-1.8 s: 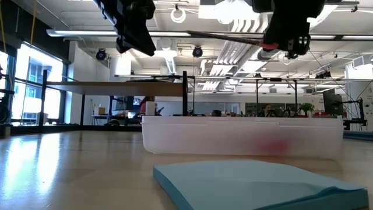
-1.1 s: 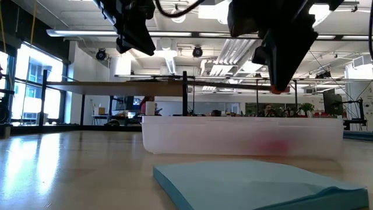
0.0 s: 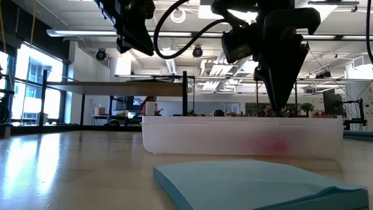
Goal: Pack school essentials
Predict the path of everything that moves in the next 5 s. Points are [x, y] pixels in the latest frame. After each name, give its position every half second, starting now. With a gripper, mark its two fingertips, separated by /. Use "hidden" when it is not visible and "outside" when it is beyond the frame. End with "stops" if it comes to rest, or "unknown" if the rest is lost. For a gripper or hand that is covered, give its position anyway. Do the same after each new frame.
robot's left gripper: [152, 54]/[154, 51] [152, 54]/[154, 51] [152, 54]/[155, 45] [149, 42]/[149, 28] [148, 34]/[145, 18] [148, 36]/[146, 20] [147, 35]/[146, 20] [151, 34]/[150, 18] [156, 43]/[158, 31] [157, 49]/[160, 40] [156, 52]/[160, 44]
robot's right gripper: [280, 108]/[277, 111] [274, 93]/[274, 98] [266, 58]/[272, 64] [274, 46]/[284, 53] [320, 40]/[343, 51] outside [372, 47]/outside [321, 55]/[334, 56] [313, 88]/[324, 89] [299, 103]/[309, 104] [300, 121]/[309, 121]

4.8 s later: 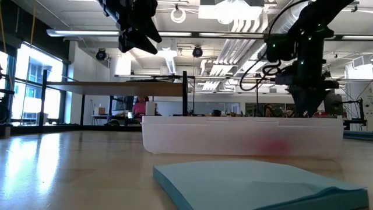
orange pencil with pink eraser cap: hidden hidden hidden hidden hidden hidden [272, 80] [240, 41] [233, 59] [230, 95] [226, 109]
robot's left gripper: [156, 52]/[160, 43] [156, 53]/[160, 44] [156, 53]/[160, 44] [156, 53]/[160, 44] [156, 53]/[160, 44] [156, 53]/[160, 44] [156, 53]/[160, 44] [143, 64]/[149, 57] [127, 74]/[132, 69] [127, 73]/[132, 69] [140, 67]/[145, 61]
robot's right gripper: [301, 116]/[310, 116] [301, 129]/[310, 128] [306, 140]/[315, 138] [308, 141]/[312, 141] [311, 141]/[312, 141] [310, 124]/[310, 124] [283, 81]/[283, 81] [274, 55]/[274, 56] [279, 67]/[279, 68] [286, 105]/[285, 106] [279, 117]/[278, 118]

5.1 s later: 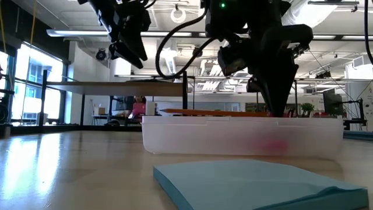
robot's left gripper: [141, 66]/[146, 59] [141, 66]/[146, 58] [141, 65]/[146, 49] [141, 67]/[147, 48] [143, 74]/[147, 54] [151, 66]/[155, 41] [151, 54]/[148, 19] [163, 20]/outside outside outside outside
robot's right gripper: [278, 118]/[278, 119] [286, 118]/[283, 120] [279, 112]/[275, 115] [278, 111]/[276, 115] [276, 98]/[276, 103] [270, 67]/[272, 74] [261, 41]/[265, 49] [253, 45]/[258, 51] [251, 54]/[257, 59] [250, 59]/[256, 63] [249, 59]/[256, 63]

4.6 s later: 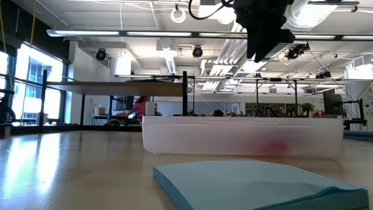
robot's left gripper: outside outside outside [200, 12]/outside [204, 40]/outside [203, 65]/outside [220, 124]/[314, 100] [219, 140]/[304, 140] [228, 147]/[323, 154] [224, 168]/[313, 202] [204, 189]/outside
robot's right gripper: [250, 59]/[256, 63] [249, 59]/[256, 63] [248, 59]/[255, 63] [244, 58]/[251, 62] [243, 58]/[249, 61] [242, 57]/[249, 61] [239, 56]/[246, 60] stops

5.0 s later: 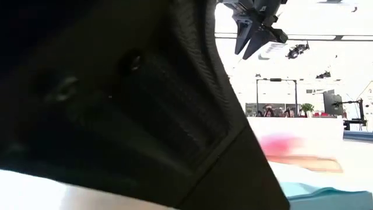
blue sticky note pad: [256, 186] [254, 185] [259, 161] [264, 136] [269, 112] [248, 24] [225, 77] [220, 100] [218, 109] [217, 111] [214, 131]
robot's left gripper: [204, 189]/outside [205, 193]/outside [205, 192]/outside [215, 178]/outside [239, 141]/[329, 148] [236, 49]/[284, 18] [211, 90]/[219, 98] [212, 101]/[217, 108] [206, 111]/[214, 113] [207, 114]/[211, 112] [217, 110]/[224, 104]
robot's right gripper: [237, 55]/[244, 59] [237, 55]/[244, 59] [237, 55]/[244, 59] [237, 55]/[244, 59] [237, 55]/[244, 59] [238, 56]/[245, 60] [241, 56]/[248, 60] [242, 56]/[249, 61] stops

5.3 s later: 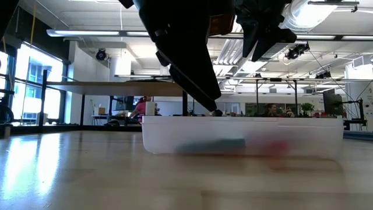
robot's left gripper: [216, 111]/[223, 105] [210, 112]/[218, 105] [191, 75]/[192, 58] [160, 23]/[158, 1] [123, 36]/[119, 18] [108, 51]/[108, 35] [87, 59]/[90, 43] [63, 55]/[61, 33] [58, 53]/[53, 28] stops
robot's right gripper: [245, 58]/[253, 62] [250, 49]/[258, 54] [253, 14]/[261, 21] outside/[275, 0] outside outside/[315, 3] [322, 3]/[341, 15] [325, 10]/[353, 29] outside outside outside

